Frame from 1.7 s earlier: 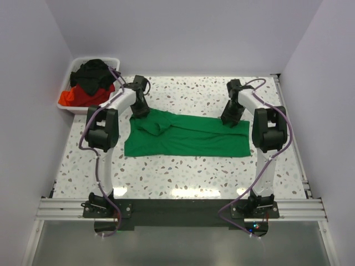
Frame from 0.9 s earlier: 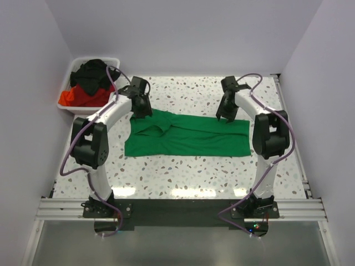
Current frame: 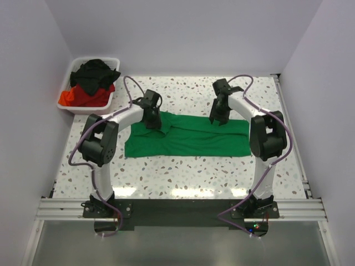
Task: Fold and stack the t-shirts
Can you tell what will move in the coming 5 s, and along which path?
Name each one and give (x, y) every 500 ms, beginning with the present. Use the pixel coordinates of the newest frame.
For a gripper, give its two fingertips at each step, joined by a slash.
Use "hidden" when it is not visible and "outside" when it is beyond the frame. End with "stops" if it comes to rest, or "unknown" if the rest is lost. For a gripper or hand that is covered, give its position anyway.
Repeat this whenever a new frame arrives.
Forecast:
robot's left gripper: (155, 128)/(160, 128) (152, 133)/(156, 132) (150, 137)/(155, 136) (150, 125)/(155, 124) (142, 134)/(147, 132) (140, 137)/(146, 135) (139, 136)/(145, 133) (143, 122)/(149, 120) (147, 111)/(152, 108) (147, 106)/(153, 104) (153, 108)/(160, 108)
robot's right gripper: (213, 123)/(219, 125) (212, 124)/(218, 126) (212, 124)/(218, 126) (217, 125)/(224, 126) (221, 131)/(229, 132) (221, 135)/(229, 137) (220, 136)/(228, 138) (218, 140)/(225, 142) (209, 147)/(217, 149) (200, 135)/(208, 137) (185, 110)/(194, 109)

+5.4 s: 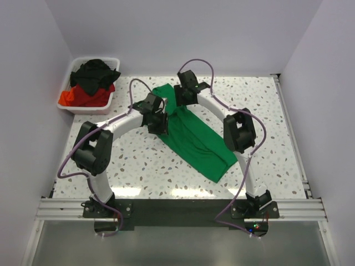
robot's left gripper: (161, 134)/(168, 134) (178, 137)/(184, 139) (189, 142)/(194, 144) (190, 150)/(195, 153) (188, 155)/(193, 158) (184, 158)/(189, 161) (190, 146)/(195, 149) (186, 136)/(191, 140) (170, 107)/(176, 107) (166, 105)/(173, 103) (161, 109)/(167, 106)
robot's right gripper: (178, 105)/(186, 104) (169, 104)/(177, 102) (162, 99)/(169, 96) (163, 108)/(170, 105) (167, 104)/(175, 101) (169, 101)/(177, 100) (169, 101)/(177, 99) (176, 92)/(185, 90) (202, 107)/(215, 103) (206, 129)/(219, 124) (206, 145)/(219, 140)

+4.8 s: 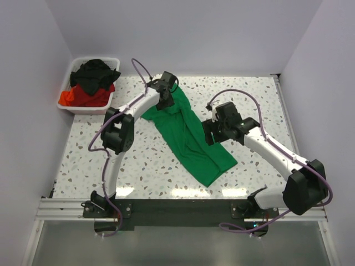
green t-shirt: (186, 135) (186, 135) (187, 131) (186, 130) (180, 131) (176, 133) stops
robot's left gripper: (162, 108)/(169, 106) (160, 110)/(166, 108) (163, 105)/(169, 102) (167, 99)/(174, 98) (171, 97)/(178, 97) (170, 98)/(177, 98) (160, 80)/(168, 80) (148, 132)/(156, 131) (156, 154)/(164, 154) (155, 168)/(163, 168) (152, 176)/(159, 176)
robot's right gripper: (206, 141)/(219, 136) (202, 152)/(214, 147) (202, 157)/(214, 152) (193, 165)/(204, 160) (176, 171)/(187, 166) (169, 175)/(180, 169) (173, 145)/(187, 141) (183, 144)/(196, 143) (187, 161)/(199, 159) (184, 174)/(196, 171) (187, 183)/(199, 180)

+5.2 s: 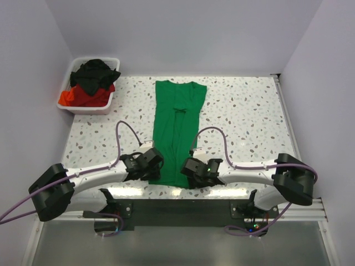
green t-shirt: (176, 133) (176, 134) (176, 134) (176, 134) (176, 134) (176, 134) (176, 134) (176, 131) (177, 124) (176, 119) (177, 115)
robot's left gripper: (151, 176)/(158, 175) (147, 176)/(155, 175) (144, 176)/(152, 174) (145, 182)/(153, 180) (147, 182)/(153, 181) (147, 181)/(151, 181) (145, 181)/(145, 181) (149, 170)/(149, 170) (152, 156)/(152, 156) (152, 134)/(152, 134) (161, 111)/(161, 111)
robot's right gripper: (192, 184)/(204, 182) (188, 185)/(199, 182) (186, 180)/(196, 178) (190, 183)/(199, 182) (188, 186)/(195, 185) (187, 186)/(190, 186) (189, 186)/(189, 186) (187, 179)/(187, 179) (191, 164)/(191, 164) (192, 141)/(192, 141) (188, 116)/(188, 116)

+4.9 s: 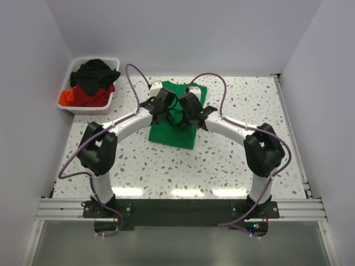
green t-shirt: (177, 115) (178, 113) (178, 112) (178, 112) (178, 112) (178, 117) (178, 122) (180, 127) (184, 131) stops
robot's left gripper: (161, 112)/(161, 112) (158, 108)/(162, 107) (152, 105)/(162, 103) (152, 107)/(162, 106) (153, 123)/(162, 123) (151, 134)/(160, 135) (152, 141)/(161, 142) (151, 154)/(160, 154) (147, 160)/(156, 160) (154, 165)/(162, 164) (156, 166)/(165, 165)
robot's right gripper: (187, 118)/(187, 118) (193, 113)/(194, 113) (191, 113)/(200, 114) (192, 120)/(200, 121) (184, 131)/(193, 131) (182, 139)/(191, 138) (188, 144)/(196, 143) (196, 155)/(203, 154) (199, 153)/(208, 152) (204, 162)/(213, 162) (204, 167)/(214, 167)

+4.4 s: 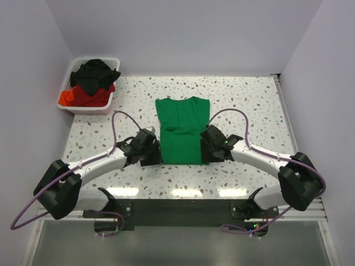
robot's left gripper: (154, 163)/(163, 162) (156, 167)/(165, 165) (159, 164)/(167, 162) (159, 163)/(165, 162) (162, 163)/(162, 163) (159, 165)/(159, 165) (157, 166)/(157, 166) (158, 158)/(158, 158) (157, 153)/(157, 153) (159, 141)/(159, 141) (158, 130)/(158, 130)
robot's right gripper: (203, 160)/(212, 160) (205, 166)/(214, 166) (202, 163)/(210, 163) (203, 163)/(209, 163) (204, 162)/(204, 162) (206, 162)/(206, 162) (207, 169)/(207, 169) (207, 160)/(207, 160) (207, 155)/(207, 155) (208, 143)/(208, 143) (208, 135)/(208, 135)

